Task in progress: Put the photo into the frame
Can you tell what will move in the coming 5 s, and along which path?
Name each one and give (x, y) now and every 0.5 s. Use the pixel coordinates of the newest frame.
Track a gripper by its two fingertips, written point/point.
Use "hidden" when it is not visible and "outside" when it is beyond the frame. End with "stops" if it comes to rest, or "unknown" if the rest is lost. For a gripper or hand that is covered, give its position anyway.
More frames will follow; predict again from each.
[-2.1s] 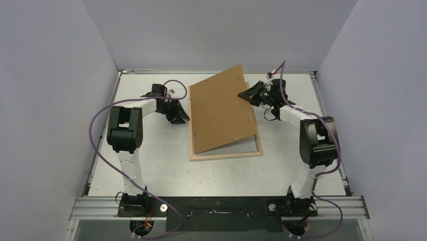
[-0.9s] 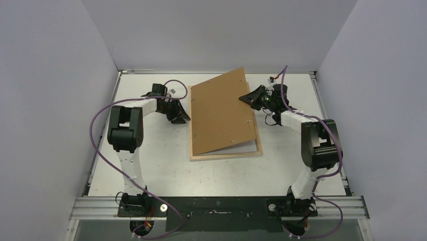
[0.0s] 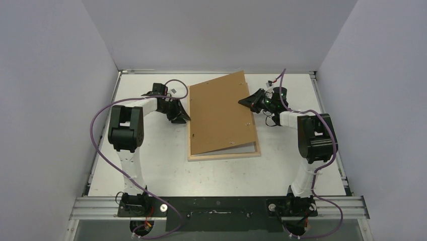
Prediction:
robot's right gripper: (239, 102)/(240, 103) (240, 102)/(241, 103) (239, 104)/(240, 106) (239, 105)/(240, 106) (239, 105)/(239, 106) (237, 107)/(239, 111) (237, 110)/(242, 115) (237, 110)/(244, 116) (241, 108)/(251, 113) (247, 112)/(259, 117) (251, 128)/(261, 134)

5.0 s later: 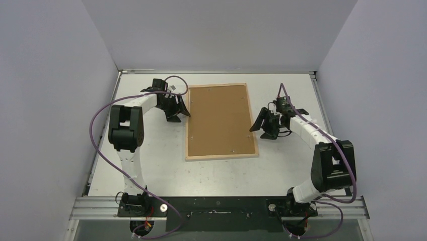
brown backing board: (219, 120) (219, 120) (219, 120) (216, 117) (216, 116) (216, 116) (216, 116) (216, 119) (220, 127) (225, 133) (225, 133)
light wooden picture frame: (219, 120) (219, 120) (219, 120) (216, 118) (216, 117) (216, 116) (216, 116) (216, 120) (220, 127) (225, 133) (225, 133)
robot's left gripper: (181, 121)/(190, 116) (181, 121)/(188, 117) (181, 122)/(188, 118) (183, 122)/(189, 119) (182, 122)/(188, 118) (182, 122)/(190, 117) (180, 122)/(190, 117) (181, 124)/(187, 120) (188, 136)/(191, 135) (186, 141)/(194, 137) (189, 137)/(194, 134)
robot's right gripper: (251, 130)/(261, 137) (248, 141)/(257, 148) (246, 144)/(255, 151) (244, 140)/(251, 146) (243, 135)/(249, 140) (245, 128)/(255, 133) (244, 125)/(257, 130) (239, 133)/(249, 137) (248, 144)/(260, 148) (240, 120)/(251, 123) (209, 135)/(215, 138)

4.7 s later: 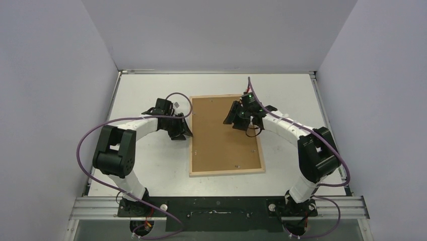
robot's left gripper: (186, 138)/(192, 135) (190, 138)/(193, 135) (190, 138)/(193, 136) (191, 138)/(194, 136) (191, 138)/(194, 136) (191, 138)/(194, 136) (191, 138)/(194, 136) (191, 138)/(194, 135) (183, 120)/(186, 117) (181, 109)/(185, 106) (187, 119)/(190, 116)
robot's right gripper: (225, 123)/(233, 126) (204, 140)/(210, 143) (196, 143)/(204, 147) (196, 148)/(202, 150) (192, 148)/(198, 150) (190, 149)/(196, 151) (191, 151)/(196, 152) (190, 150)/(196, 152) (201, 126)/(207, 127) (200, 102)/(208, 104) (197, 112)/(202, 114)

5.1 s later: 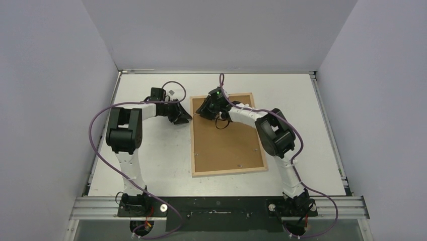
brown backing board: (225, 133) (225, 133) (225, 133) (225, 133) (225, 133) (225, 133) (225, 133) (225, 133) (225, 133) (223, 139) (222, 144)
light wooden picture frame: (225, 133) (225, 133) (225, 133) (225, 133) (225, 133) (225, 133) (225, 133) (225, 133) (225, 133) (223, 139) (222, 144)
robot's left gripper: (189, 120)/(192, 117) (190, 122)/(192, 120) (190, 122)/(192, 121) (190, 122)/(192, 121) (190, 122)/(192, 121) (190, 122)/(191, 121) (187, 123)/(191, 120) (183, 122)/(191, 117) (190, 125)/(198, 121) (188, 130)/(194, 127) (182, 128)/(193, 125)
robot's right gripper: (196, 112)/(200, 115) (194, 115)/(197, 117) (194, 115)/(197, 117) (194, 113)/(197, 116) (191, 111)/(194, 114) (191, 111)/(196, 114) (215, 96)/(221, 99) (254, 115)/(267, 121) (248, 127)/(260, 132) (244, 139)/(257, 141) (245, 123)/(258, 126)

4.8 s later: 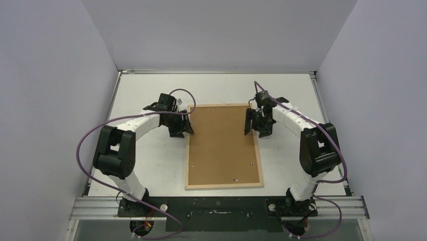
robot's left gripper: (184, 136)/(193, 133) (184, 101)/(193, 98) (195, 98)/(200, 96) (200, 98)/(203, 97) (200, 101)/(203, 100) stops
robot's right gripper: (246, 134)/(260, 137) (228, 109)/(236, 113) (209, 107)/(215, 113) (209, 106)/(212, 109) (209, 107)/(212, 110) (210, 107)/(212, 109) (208, 106)/(211, 108) (205, 105)/(207, 107) (203, 104)/(206, 107) stops

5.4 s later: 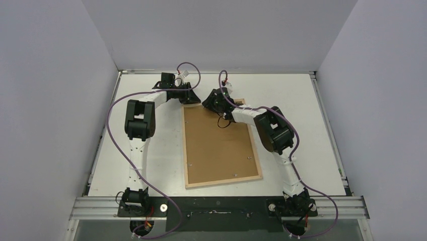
robot's left gripper: (198, 102)/(201, 101) (198, 102)/(200, 101) (198, 102)/(200, 101) (199, 103)/(201, 102) (197, 102)/(199, 101) (174, 103)/(182, 98) (177, 110)/(180, 108) (177, 110)/(180, 109) (178, 110)/(180, 109) (178, 111)/(182, 108) (176, 118)/(183, 113)
robot's right gripper: (203, 104)/(207, 106) (204, 106)/(206, 107) (203, 105)/(205, 107) (201, 105)/(203, 107) (198, 105)/(201, 107) (199, 105)/(202, 106) (198, 105)/(201, 106) (197, 104)/(200, 106) (196, 104)/(199, 106) (208, 92)/(216, 97) (242, 103)/(254, 109)

